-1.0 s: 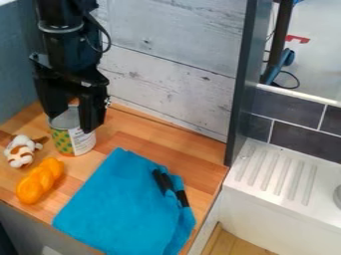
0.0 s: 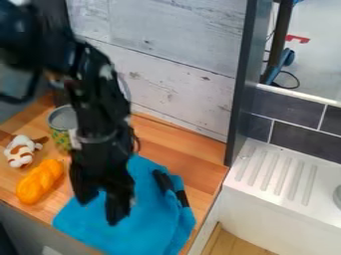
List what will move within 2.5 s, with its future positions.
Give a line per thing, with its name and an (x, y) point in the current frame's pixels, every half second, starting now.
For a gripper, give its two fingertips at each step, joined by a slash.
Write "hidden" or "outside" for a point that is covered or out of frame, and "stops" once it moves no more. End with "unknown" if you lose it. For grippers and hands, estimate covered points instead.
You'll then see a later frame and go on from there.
blue cloth: (128, 207) (129, 207) (147, 182) (161, 161) stops
black robot gripper: (84, 203)/(114, 224) (93, 224)/(123, 244) (116, 198)/(144, 216) (133, 175)/(160, 191) (125, 155)/(153, 171) (116, 138)/(145, 154)

